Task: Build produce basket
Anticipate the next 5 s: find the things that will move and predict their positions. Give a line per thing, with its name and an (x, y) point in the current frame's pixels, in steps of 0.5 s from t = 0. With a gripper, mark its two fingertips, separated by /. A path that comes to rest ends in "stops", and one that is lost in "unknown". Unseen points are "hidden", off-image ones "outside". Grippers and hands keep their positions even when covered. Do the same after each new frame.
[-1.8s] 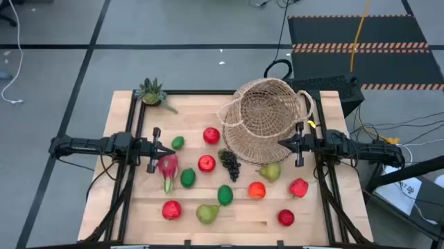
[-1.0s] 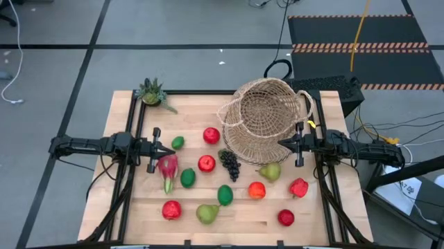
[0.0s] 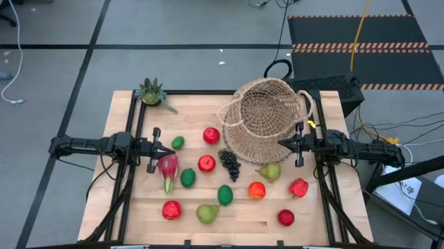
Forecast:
robot's left gripper: (176, 153)/(176, 154) (176, 153)/(176, 154) (176, 153)/(176, 154) (176, 153)/(176, 154) (176, 153)/(176, 154) (176, 153)/(176, 154) (176, 153)/(176, 154) (170, 147)/(170, 148) (167, 135)/(166, 136) (177, 133)/(176, 133) (192, 141)/(192, 142)
robot's right gripper: (277, 144)/(277, 144) (277, 144)/(277, 144) (277, 144)/(277, 144) (277, 144)/(277, 144) (277, 144)/(277, 144) (281, 138)/(281, 138) (290, 125)/(290, 125) (290, 120)/(290, 120) (290, 119)/(290, 119) (284, 125)/(284, 125) (275, 145)/(275, 142)

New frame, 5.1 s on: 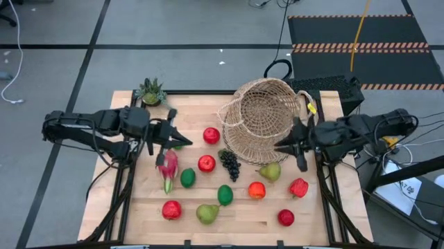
orange-red round fruit: (257, 190) (257, 190) (257, 190) (257, 190) (257, 190) (254, 191) (253, 193) (251, 184) (268, 156) (271, 137) (266, 126)
robot's left gripper: (194, 144)/(194, 144) (199, 155)/(199, 156) (204, 168)/(204, 169) (211, 170)/(211, 171) (213, 169)/(212, 169) (213, 169)/(213, 169) (213, 169)/(213, 169) (214, 169)/(214, 169) (214, 169)/(214, 169) (215, 165)/(215, 166) (219, 157)/(219, 157)
robot's right gripper: (274, 151)/(274, 147) (273, 179)/(273, 170) (267, 190)/(265, 177) (267, 193)/(258, 180) (267, 190)/(253, 183) (263, 195)/(249, 189) (259, 198)/(248, 189) (252, 195)/(247, 177) (272, 166)/(269, 144) (274, 146)/(276, 126) (263, 138)/(269, 118)

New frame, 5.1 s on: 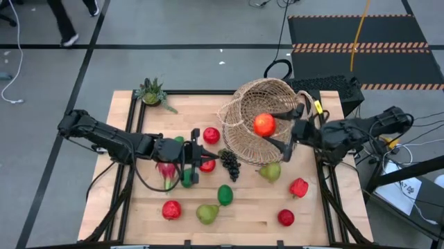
orange-red round fruit: (264, 124) (262, 115) (261, 110) (260, 108) (261, 108) (263, 108) (266, 113) (268, 115) (268, 115) (270, 124) (264, 124)
robot's right gripper: (262, 134)/(268, 115) (258, 122)/(264, 104) (260, 115)/(265, 97) (258, 114)/(263, 99) (256, 117)/(262, 103) (258, 113)/(265, 101) (263, 120)/(267, 106) (265, 121)/(270, 109) (265, 122)/(270, 108) (265, 123)/(272, 108) (262, 120)/(268, 103)

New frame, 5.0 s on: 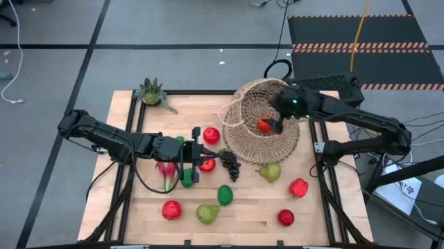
robot's left gripper: (221, 155)/(221, 156) (217, 155)/(217, 158) (210, 160)/(210, 169) (211, 166)/(211, 173) (208, 160)/(208, 168) (208, 158)/(208, 165) (208, 161)/(207, 168) (207, 161)/(206, 165) stops
robot's right gripper: (262, 120)/(268, 103) (268, 148)/(271, 127) (265, 162)/(267, 140) stops

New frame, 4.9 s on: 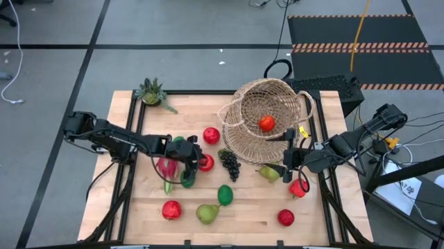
red apple: (205, 163) (205, 163) (205, 164) (206, 165) (207, 162) (208, 155) (209, 149) (209, 150) (210, 149) (212, 140) (214, 135)
robot's left gripper: (207, 158)/(206, 165) (206, 160)/(206, 165) (207, 162)/(207, 163) (208, 163)/(208, 163) (208, 159)/(208, 159) (209, 152)/(209, 152) (209, 155)/(209, 155) (208, 158)/(208, 158) (209, 152)/(209, 152) (211, 139)/(211, 139) (210, 130)/(210, 130)

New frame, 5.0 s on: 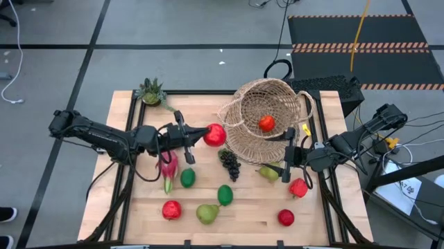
red apple: (214, 135) (226, 129) (238, 123) (256, 113) (260, 106) (261, 105) (262, 107) (257, 110) (255, 110) (251, 116) (248, 122)
robot's left gripper: (210, 130)/(210, 130) (210, 128)/(210, 128) (235, 120)/(235, 120) (259, 108)/(259, 108) (262, 101)/(262, 101) (265, 88)/(265, 88) (265, 102)/(265, 102) (259, 106)/(259, 106) (257, 106)/(257, 107) (256, 104)/(257, 108) (261, 102)/(262, 107)
robot's right gripper: (262, 163)/(265, 141) (264, 168)/(267, 146) (269, 165)/(272, 147) (280, 159)/(280, 153) (283, 157)/(283, 156) stops

